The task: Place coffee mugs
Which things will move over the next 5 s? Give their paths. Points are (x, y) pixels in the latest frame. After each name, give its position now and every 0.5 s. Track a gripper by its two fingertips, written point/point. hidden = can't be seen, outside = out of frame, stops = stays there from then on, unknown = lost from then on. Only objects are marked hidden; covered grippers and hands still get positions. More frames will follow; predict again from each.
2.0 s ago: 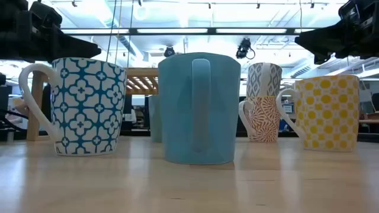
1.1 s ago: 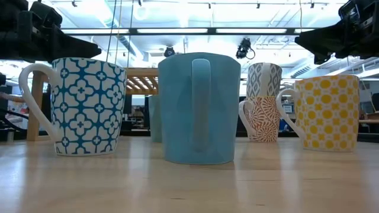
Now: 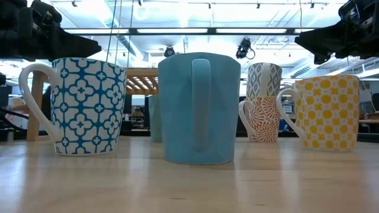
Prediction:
robot's left gripper: (102, 50)/(98, 46) (103, 46)/(98, 35) (95, 1)/outside outside (32, 9)/outside (7, 66)/outside (40, 79)/(39, 61) (47, 80)/(49, 64) (42, 84)/(43, 69) (43, 99)/(45, 88) (38, 103)/(39, 100)

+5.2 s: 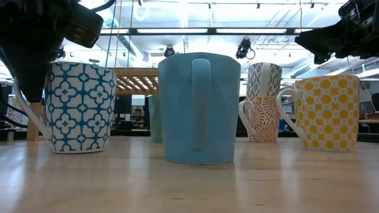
white mug with blue floral pattern: (76, 106) (74, 106) (79, 51) (121, 25) (140, 40) (128, 55) (120, 60) (113, 67) (112, 67) (112, 64) (111, 63)
robot's left gripper: (37, 103)/(38, 101) (34, 102)/(35, 100) (48, 42)/(49, 39) (99, 17)/(100, 14) (124, 38)/(126, 37) (115, 52)/(117, 52) (104, 56)/(107, 56) (98, 65)/(101, 64) (98, 65)/(100, 65) (96, 60)/(98, 59) (98, 59)/(100, 59)

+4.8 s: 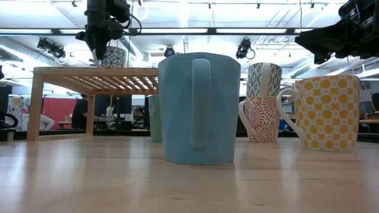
white mug with blue floral pattern: (112, 62) (109, 64) (107, 64) stops
robot's left gripper: (97, 59)/(100, 59) (93, 66)/(95, 65) (88, 64)/(91, 64) (87, 64)/(93, 63) (87, 64)/(93, 63) (83, 51)/(89, 50) (108, 18)/(112, 7) outside outside outside outside
robot's right gripper: (298, 37)/(294, 41) (298, 37)/(294, 41) (298, 37)/(294, 41) (298, 37)/(294, 41) (298, 37)/(294, 41) (298, 37)/(294, 41) (298, 37)/(294, 41) (299, 35)/(294, 40) (299, 18)/(295, 24) (284, 33)/(282, 35) (272, 49)/(269, 50)

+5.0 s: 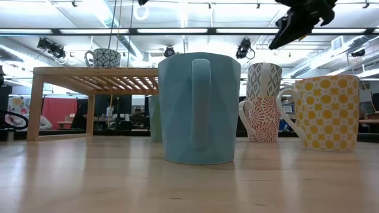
white mug with gray diamond pattern: (264, 85) (264, 85) (265, 84) (267, 84) (262, 63) (252, 38) (248, 43) (243, 47) (240, 47) (239, 45) (237, 44)
robot's left gripper: outside outside outside outside outside outside outside (202, 8)/(207, 1) (220, 16)/(226, 13) (227, 28)/(234, 26) (227, 28)/(232, 27)
robot's right gripper: (272, 49)/(269, 50) (276, 64)/(272, 65) (276, 77)/(272, 78) (275, 78)/(273, 78) (269, 57)/(268, 58) (255, 27)/(254, 28) (248, 33)/(249, 34) (240, 36)/(241, 37) (239, 36)/(239, 38) (236, 32)/(236, 34) (236, 32)/(236, 33)

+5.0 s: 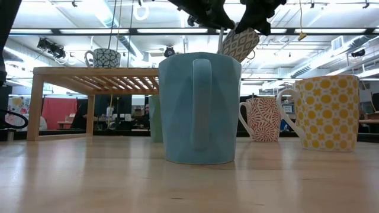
white mug with gray diamond pattern: (237, 44) (237, 44) (236, 44) (234, 44) (226, 40) (201, 32) (177, 35) (159, 35) (145, 38) (144, 52) (141, 53)
robot's left gripper: (227, 28)/(232, 27) (228, 27)/(231, 26) (228, 27)/(231, 26) (228, 27)/(230, 27) (221, 26)/(224, 25) (194, 7)/(197, 6) (175, 17)/(178, 17) (163, 19)/(166, 19) (142, 25)/(145, 24) (140, 36)/(143, 35) (139, 39)/(142, 38)
robot's right gripper: (236, 32)/(236, 33) (236, 32)/(236, 33) (234, 30)/(235, 33) (234, 27)/(235, 35) (248, 4)/(247, 12) outside/(256, 2) outside/(253, 7) (254, 1)/(254, 9) (254, 1)/(254, 9) (254, 1)/(254, 9) (249, 5)/(249, 13)

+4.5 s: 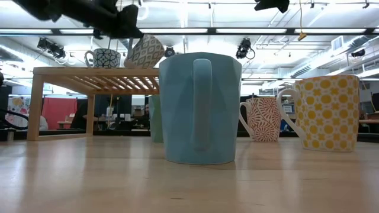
white mug with gray diamond pattern: (144, 52) (141, 53) (137, 54) (129, 54) (126, 54) (124, 54) (122, 54) stops
robot's left gripper: (140, 36)/(143, 35) (139, 39)/(142, 38) (130, 38)/(134, 38) (118, 38)/(122, 39) (117, 39)/(122, 40) (116, 39)/(123, 40) (110, 36)/(120, 37) (109, 31)/(119, 32) outside outside (152, 7)/(159, 1)
robot's right gripper: (254, 1)/(254, 9) (249, 5)/(249, 13) (227, 29)/(228, 35) (225, 33)/(226, 39) stops

